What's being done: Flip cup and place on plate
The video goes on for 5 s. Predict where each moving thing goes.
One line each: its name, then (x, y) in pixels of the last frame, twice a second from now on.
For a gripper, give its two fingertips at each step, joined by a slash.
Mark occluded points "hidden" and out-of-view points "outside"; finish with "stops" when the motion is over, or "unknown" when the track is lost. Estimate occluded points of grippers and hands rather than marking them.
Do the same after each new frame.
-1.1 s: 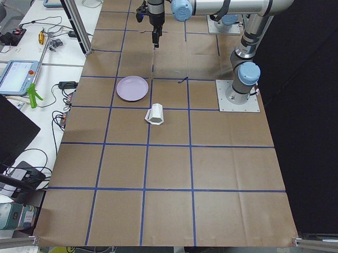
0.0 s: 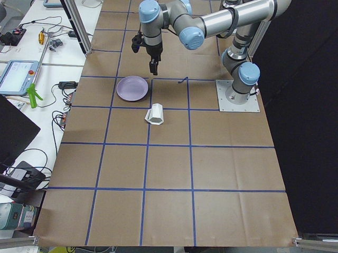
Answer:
white faceted cup: (155, 114) (155, 114) (155, 114) (155, 114) (155, 114) (155, 114) hidden hidden hidden (131, 83) (128, 84)
black robot gripper: (155, 75)/(152, 73) (156, 96)/(153, 94) (156, 117)/(155, 115) (155, 117)/(155, 117) (155, 114)/(155, 116) (154, 109)/(154, 113) (153, 101)/(153, 104) (149, 87)/(149, 89) (141, 81)/(142, 81) (134, 76)/(136, 76) (131, 77)/(133, 76)

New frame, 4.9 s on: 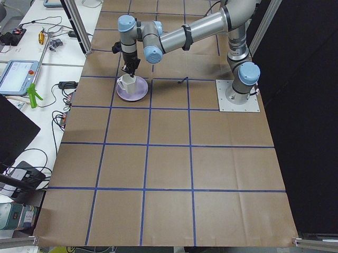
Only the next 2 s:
white faceted cup: (128, 84) (131, 84) (134, 84) stops
black robot gripper: (131, 77)/(133, 76) (133, 77)/(135, 77) (135, 77)/(137, 77) (134, 78)/(139, 75) (143, 64)/(149, 58)

